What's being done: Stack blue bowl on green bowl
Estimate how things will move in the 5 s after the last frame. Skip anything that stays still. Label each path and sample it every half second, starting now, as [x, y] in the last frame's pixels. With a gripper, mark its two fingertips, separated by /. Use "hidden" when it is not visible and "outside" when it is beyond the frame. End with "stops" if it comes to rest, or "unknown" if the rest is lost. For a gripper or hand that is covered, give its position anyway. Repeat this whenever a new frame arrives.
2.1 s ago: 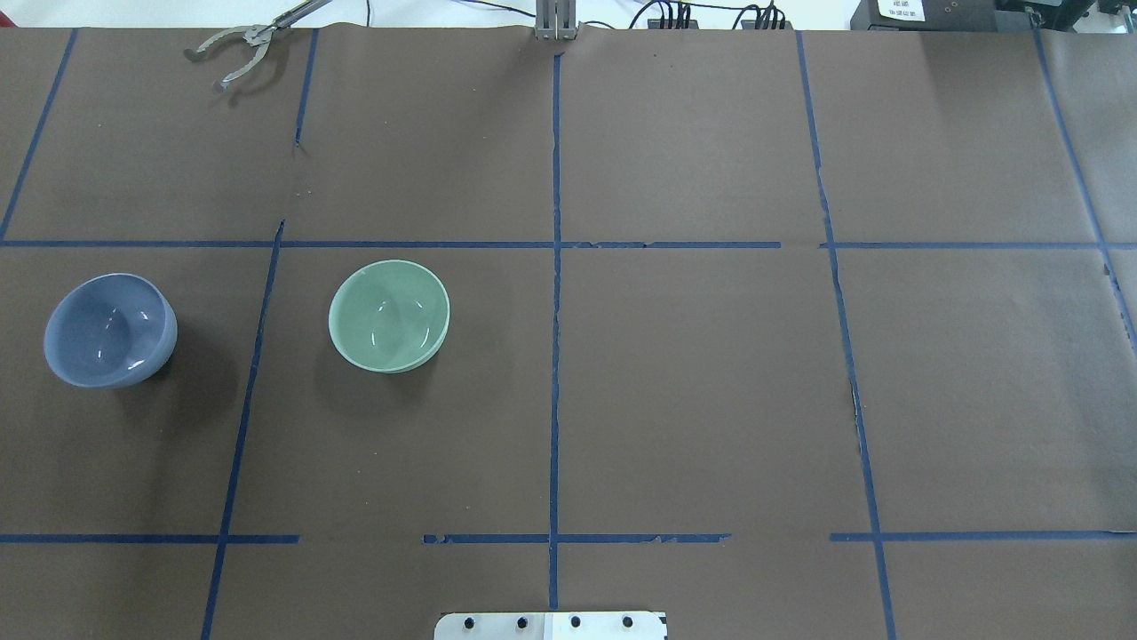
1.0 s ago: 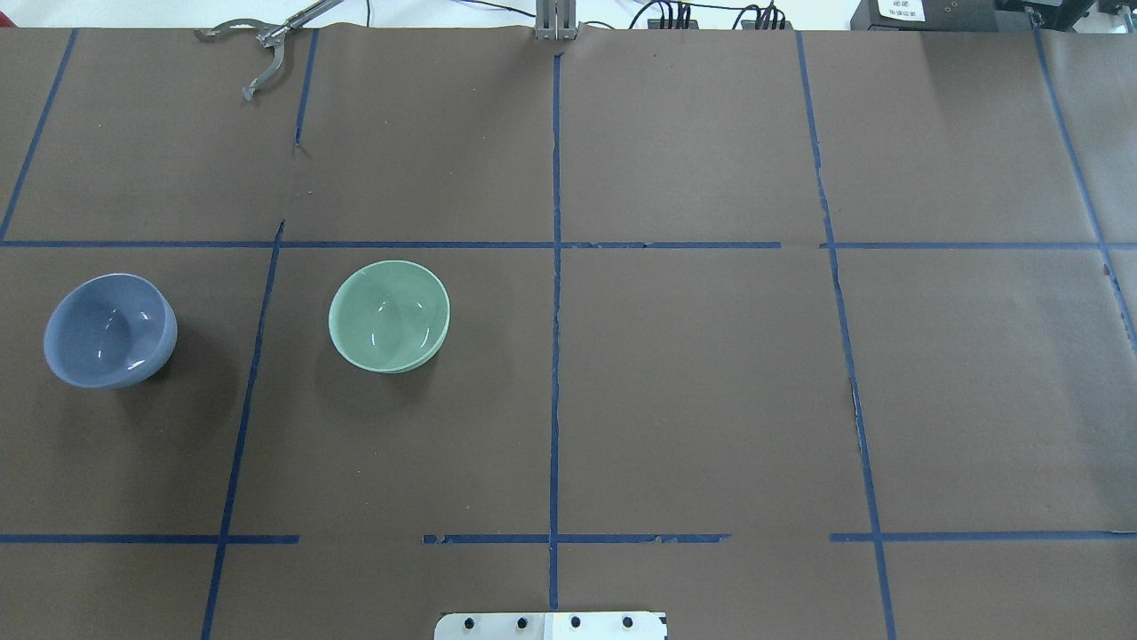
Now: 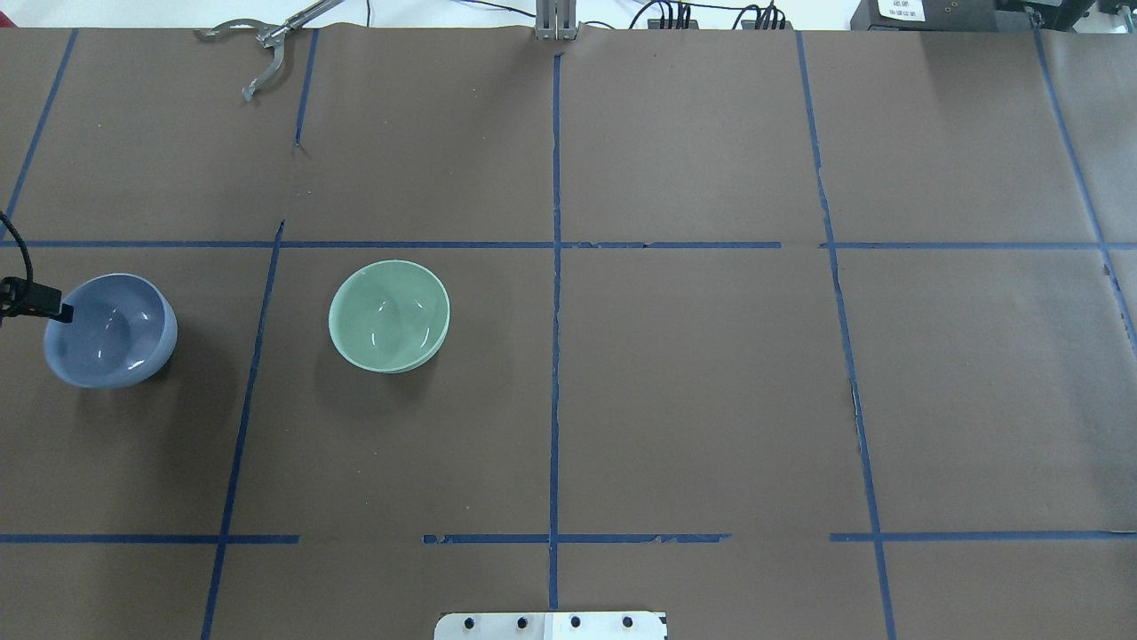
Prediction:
blue bowl: [110, 331] [95, 334] [80, 337] [71, 331] [80, 296] [89, 261] [249, 259] [344, 270] [368, 290] [382, 304] [387, 314]
robot's left gripper: [2, 316]/[68, 313] [43, 338]/[99, 336] [61, 345]/[64, 346] [15, 335]/[18, 335] outside outside [195, 282]/[199, 280] [291, 294]/[294, 293] [318, 313]/[321, 312] [327, 317]/[332, 316] [301, 318]/[347, 307]

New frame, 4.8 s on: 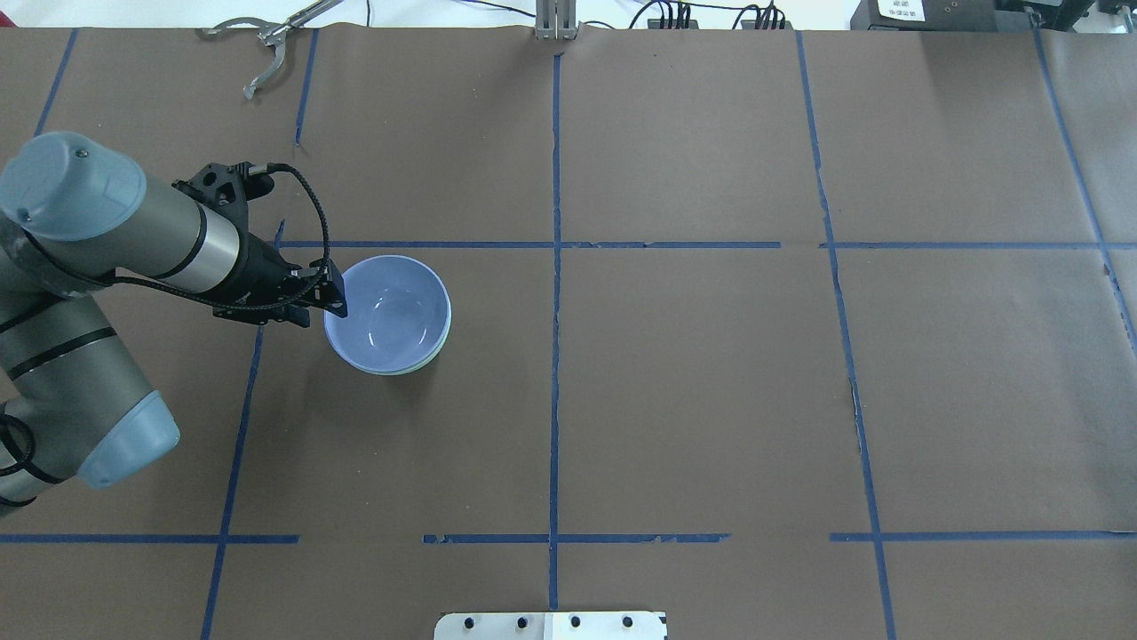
robot's left gripper: [313, 319]/[342, 312] [266, 294]/[332, 284] [99, 179]/[174, 192] outside outside outside outside outside outside outside outside

